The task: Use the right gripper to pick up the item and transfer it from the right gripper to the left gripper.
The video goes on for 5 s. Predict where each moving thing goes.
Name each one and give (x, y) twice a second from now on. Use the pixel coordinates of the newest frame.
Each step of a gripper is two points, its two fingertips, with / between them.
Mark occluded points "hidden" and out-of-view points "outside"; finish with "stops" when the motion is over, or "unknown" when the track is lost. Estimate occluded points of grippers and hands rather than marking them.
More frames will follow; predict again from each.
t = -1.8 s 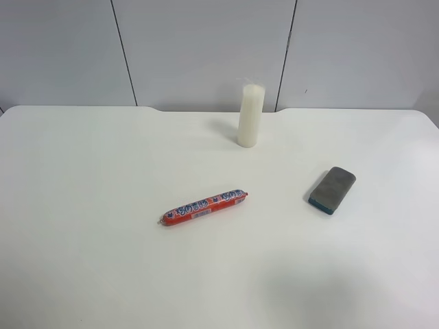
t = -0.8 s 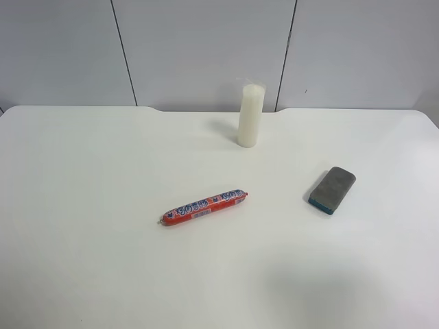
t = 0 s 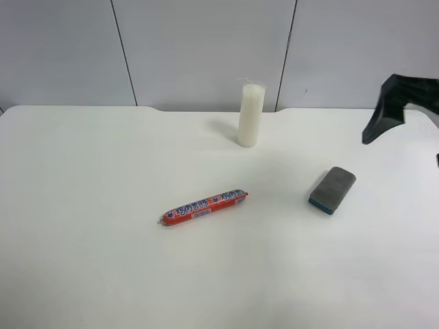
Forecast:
gray and blue board eraser: (332, 190) (332, 190) (332, 190) (332, 190) (333, 190) (335, 188) (338, 178) (341, 161) (305, 159) (247, 172) (194, 185)
right gripper: (364, 143)/(438, 167) (321, 178)/(382, 203) (313, 182)/(367, 209) (307, 188)/(357, 216) (308, 194)/(351, 219) (312, 194)/(347, 213) (317, 186)/(348, 201) (327, 176)/(359, 184) (302, 184)/(331, 177) (254, 201)/(278, 191) (208, 217)/(229, 207)

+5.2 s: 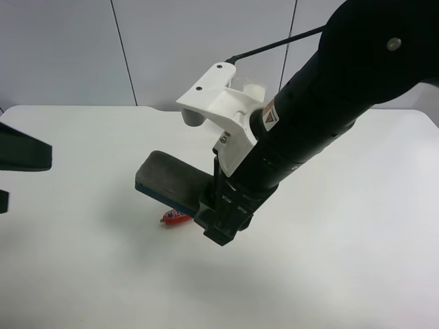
gray and blue board eraser: (182, 188) (154, 188) (127, 187) (115, 170) (115, 165) (120, 162) (121, 162) (120, 162) (119, 162) (119, 162) (119, 154)
right gripper: (197, 219)/(218, 209) (170, 222)/(194, 208) (145, 224)/(170, 206) (132, 211)/(158, 192) (127, 208)/(154, 186) (113, 214)/(159, 155) (215, 235)/(248, 150) (366, 257)/(379, 158) outside outside outside
left gripper: (51, 158)/(8, 202) (84, 145)/(48, 197) (114, 134)/(85, 192) (110, 143)/(88, 187) (107, 138)/(88, 160) (108, 134)/(88, 156) (108, 134)/(88, 156) (108, 135)/(88, 156) (108, 136)/(88, 157) (108, 136)/(88, 157) (108, 131)/(88, 151)

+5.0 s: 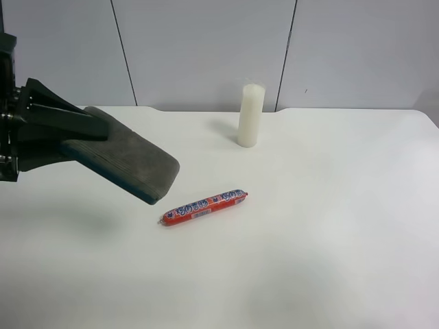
gray and blue board eraser: (119, 154) (107, 135) (103, 158) (91, 172) (91, 179) (93, 190) stops
left gripper: (108, 131)/(88, 151) (100, 117)/(83, 135) (103, 144)/(89, 156) (93, 161)/(81, 170) (94, 153)/(69, 171) (96, 140)/(53, 171) (91, 116)/(43, 143) (69, 113)/(22, 139) (21, 147)/(0, 178) outside outside

